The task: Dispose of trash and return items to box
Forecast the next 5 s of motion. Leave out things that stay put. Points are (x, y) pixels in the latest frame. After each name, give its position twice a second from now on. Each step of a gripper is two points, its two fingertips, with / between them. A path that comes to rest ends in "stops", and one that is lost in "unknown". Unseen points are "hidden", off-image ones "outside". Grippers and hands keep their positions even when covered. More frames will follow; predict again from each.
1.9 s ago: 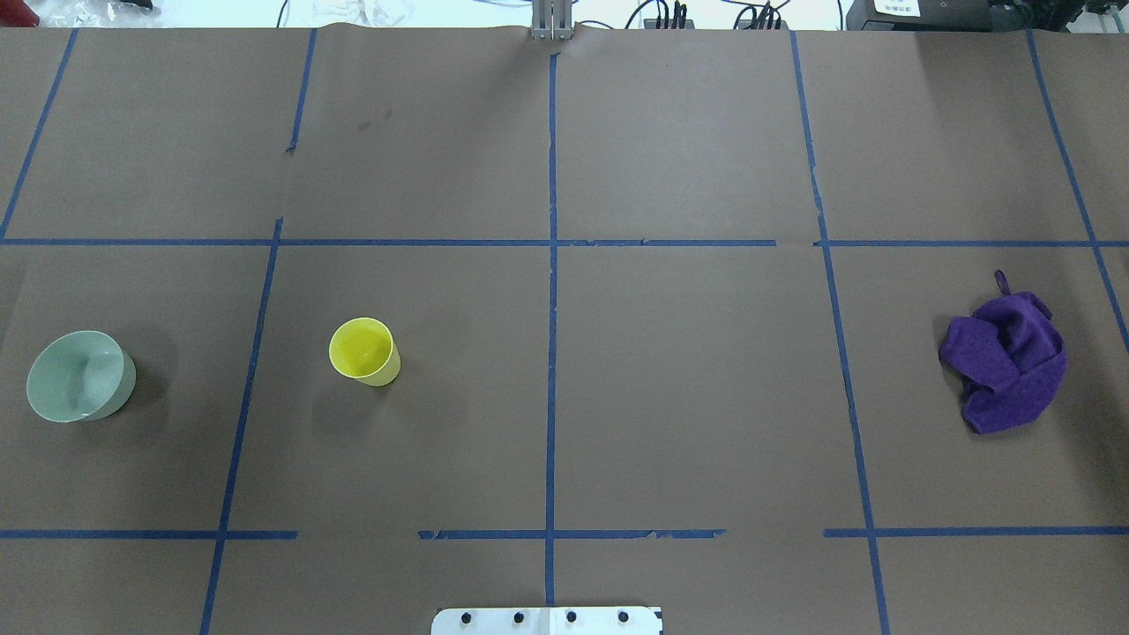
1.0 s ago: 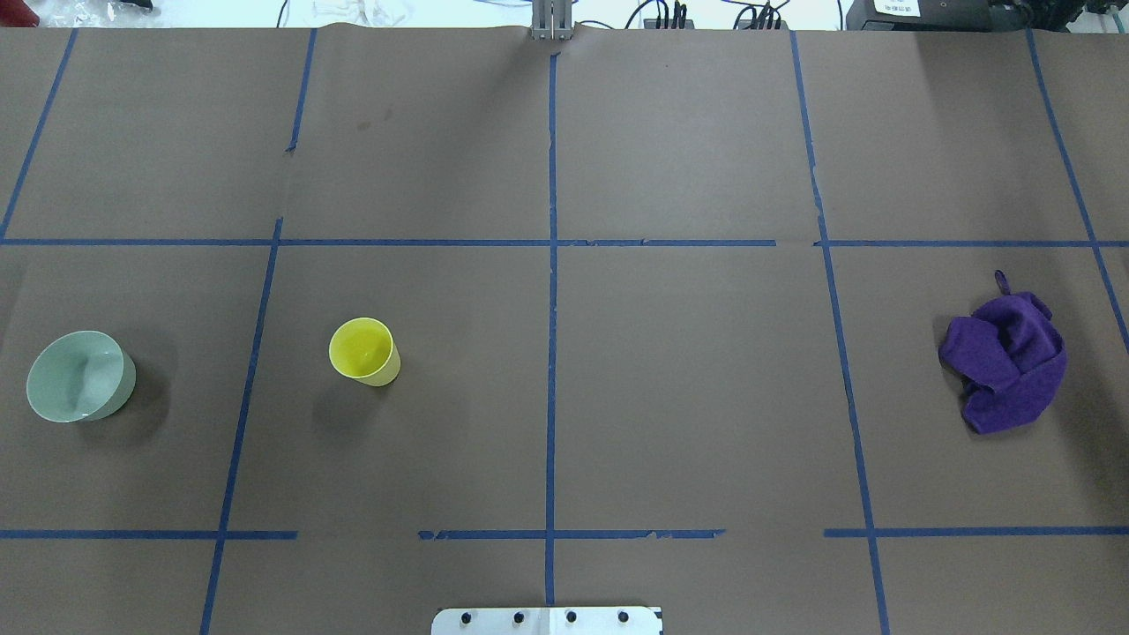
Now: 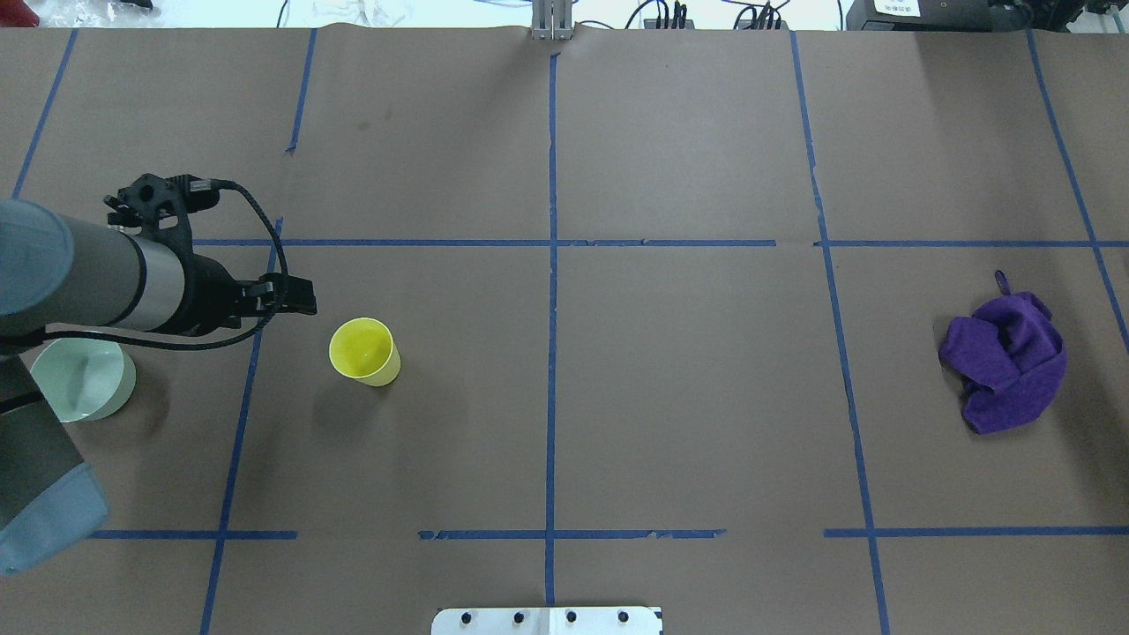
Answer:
yellow cup: (365, 351) (365, 351) (365, 351) (367, 346) (324, 282) (252, 201) (189, 156) (33, 93) hidden hidden hidden
purple cloth: (1004, 358) (1004, 358) (1004, 358) (1004, 358) (1004, 358) (1004, 358) (1004, 358) (1004, 358) (1001, 359) (1008, 344) (1018, 324)
robot's left gripper: (243, 316)/(312, 304) (286, 344)/(351, 334) (309, 357)/(365, 349) (339, 356)/(354, 354) (300, 294)/(302, 294) (231, 209)/(234, 209) (114, 135)/(117, 135) outside outside outside outside
robot's right gripper: outside outside outside outside outside (1104, 237)/outside (1048, 297)/(1115, 297) (1010, 335)/(1076, 328) (1016, 343)/(1053, 338) (1032, 337)/(1036, 337) (1059, 301)/(1065, 300)

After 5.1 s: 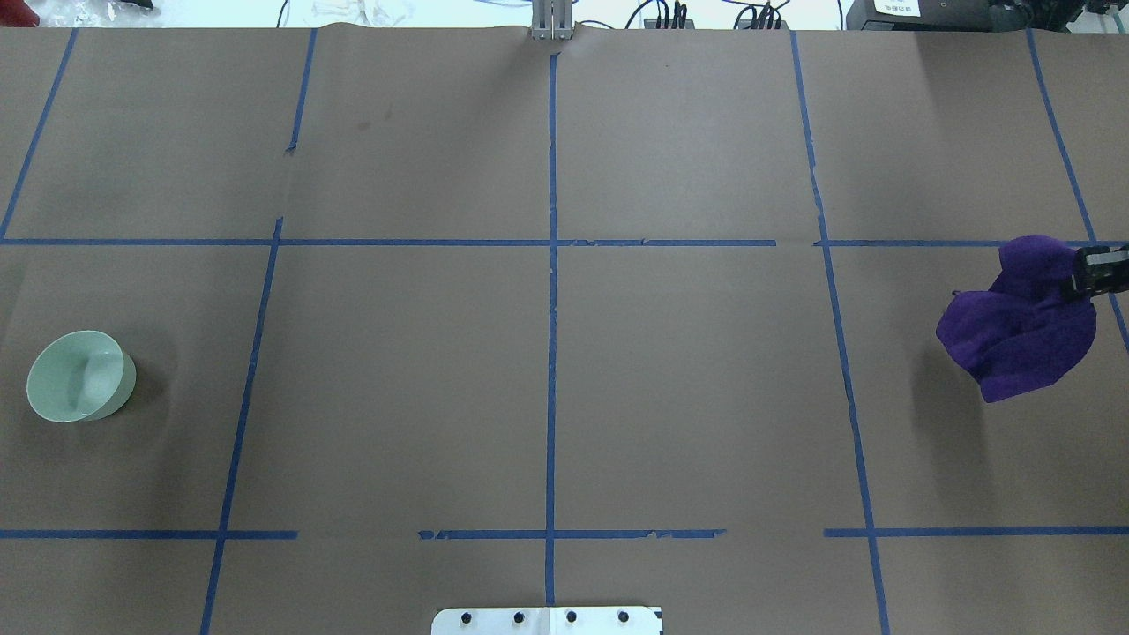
purple cloth: (1020, 321) (1052, 266) (1077, 231) (1095, 220) (1107, 218) (1115, 220) hidden hidden hidden hidden hidden
robot's left gripper: outside outside outside outside outside outside outside outside outside/(16, 295) outside/(54, 335) (24, 360)/(75, 369)
robot's right gripper: (1065, 292)/(1071, 292) (1114, 225)/(1119, 226) outside outside outside outside outside outside outside outside outside

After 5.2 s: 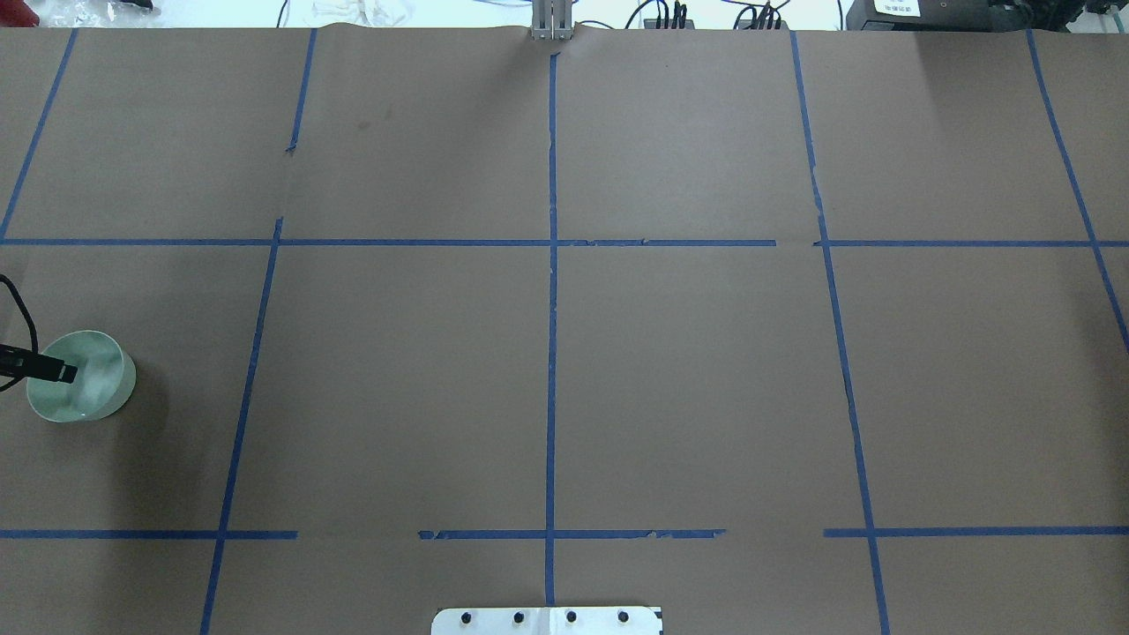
robot's left gripper: (33, 367)/(75, 375) (57, 376)/(62, 377) (47, 385)/(49, 386) (1, 369)/(3, 370) outside outside outside outside outside outside outside

